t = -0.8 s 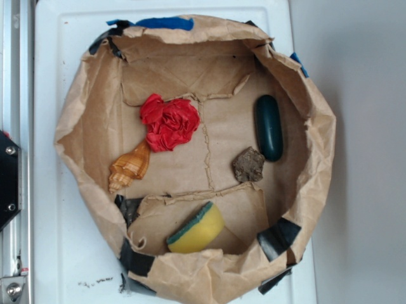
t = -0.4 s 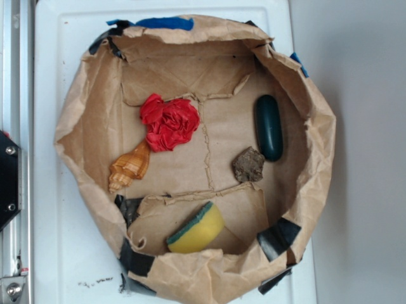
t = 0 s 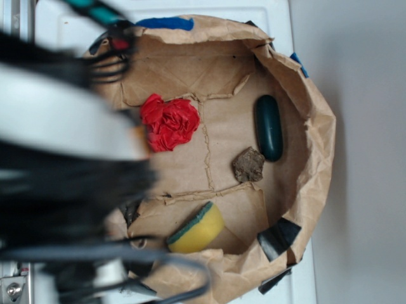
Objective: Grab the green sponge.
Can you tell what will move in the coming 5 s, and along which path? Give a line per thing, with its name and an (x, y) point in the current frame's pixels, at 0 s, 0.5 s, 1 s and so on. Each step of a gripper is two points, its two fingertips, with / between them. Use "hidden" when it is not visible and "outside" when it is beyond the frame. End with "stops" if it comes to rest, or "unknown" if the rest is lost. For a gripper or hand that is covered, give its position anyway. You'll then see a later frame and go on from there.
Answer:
green and yellow sponge: (196, 229) (196, 229) (196, 229) (196, 229) (196, 229) (195, 231) (192, 233) (190, 235) (189, 238) hidden hidden
black robot gripper: (117, 149)/(108, 244) (121, 115)/(128, 212) (122, 108)/(132, 206) (149, 119)/(158, 206) (195, 135)/(199, 200) (207, 150)/(206, 206) (196, 169)/(194, 224) (184, 184)/(183, 240) (170, 184)/(173, 245) (172, 192)/(176, 252) (186, 207)/(187, 260)

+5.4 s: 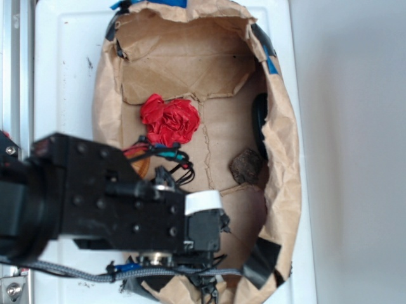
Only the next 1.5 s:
brown rock: (246, 167) (244, 163) (243, 160) (241, 158)
dark green oblong case: (268, 128) (264, 127) (260, 126) (256, 125)
black robot gripper: (197, 219)/(197, 266) (199, 191)/(199, 235) (202, 163)/(201, 205) (204, 141)/(202, 181)

